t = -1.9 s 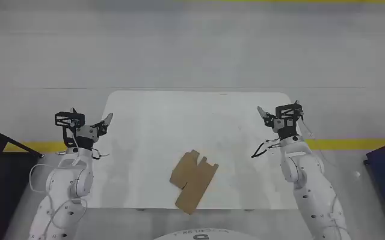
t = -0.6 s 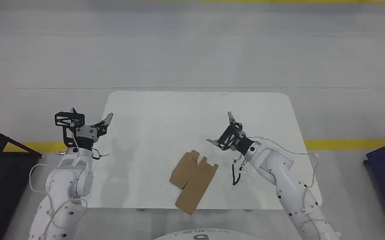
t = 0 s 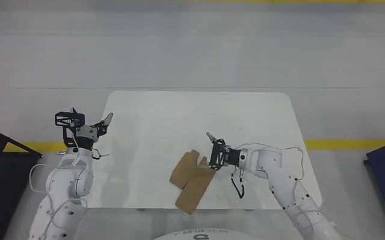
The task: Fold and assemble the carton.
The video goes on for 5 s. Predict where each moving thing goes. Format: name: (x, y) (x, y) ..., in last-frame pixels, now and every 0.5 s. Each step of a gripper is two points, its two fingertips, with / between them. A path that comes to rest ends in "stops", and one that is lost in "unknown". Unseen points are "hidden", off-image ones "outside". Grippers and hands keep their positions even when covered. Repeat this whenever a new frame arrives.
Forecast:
flat brown cardboard carton: (193, 181) (193, 181) (192, 180) (188, 179) (183, 179) (169, 173) stops
robot's left gripper: (73, 109)/(115, 115) (73, 109)/(115, 115) (73, 109)/(115, 115) (73, 109)/(115, 115) (73, 109)/(115, 115) (73, 109)/(115, 115) (74, 109)/(115, 115) (106, 116)/(135, 140) (136, 148)/(142, 182) (139, 150)/(145, 182) (145, 156)/(146, 185)
robot's right gripper: (198, 169)/(206, 134) (211, 188)/(207, 154) (205, 185)/(201, 156) (205, 185)/(201, 151) (199, 186)/(195, 160) (186, 183)/(183, 161) (192, 176)/(195, 143) (198, 177)/(206, 140) stops

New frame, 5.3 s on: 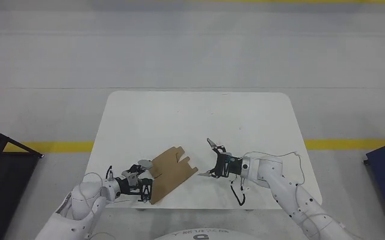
flat brown cardboard carton: (170, 174) (171, 173) (173, 172) (177, 169) (177, 169) (180, 167) (183, 164) (186, 161) (186, 161) (189, 159) (192, 155)
robot's left gripper: (150, 160)/(148, 182) (155, 163)/(150, 185) (160, 164)/(156, 176) (160, 167)/(160, 168) (152, 164)/(146, 184) (160, 165)/(149, 191) (166, 168)/(156, 186) (164, 172)/(164, 172) (164, 164)/(160, 174) (169, 164)/(161, 181) (175, 169)/(173, 172)
robot's right gripper: (198, 177)/(206, 140) (198, 177)/(206, 140) (198, 177)/(206, 140) (198, 176)/(206, 140) (198, 177)/(206, 140) (198, 177)/(206, 140) (198, 177)/(206, 140) (198, 176)/(206, 140) (199, 183)/(203, 147) stops

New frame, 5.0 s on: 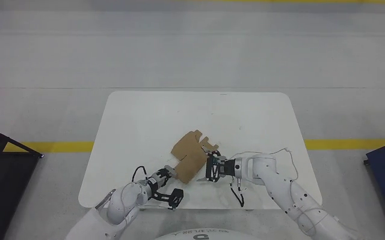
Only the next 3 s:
flat brown cardboard carton: (192, 155) (191, 146) (191, 148) (191, 150) (214, 134) (224, 121) (242, 104)
robot's left gripper: (175, 169)/(173, 172) (175, 158)/(175, 158) (175, 165)/(175, 165) (170, 159)/(172, 167) (122, 143)/(143, 173) stops
robot's right gripper: (198, 183)/(201, 147) (200, 184)/(204, 147) (196, 176)/(202, 143) (196, 157)/(196, 156) (217, 137)/(217, 137) (235, 123)/(235, 123) (246, 108)/(246, 108)

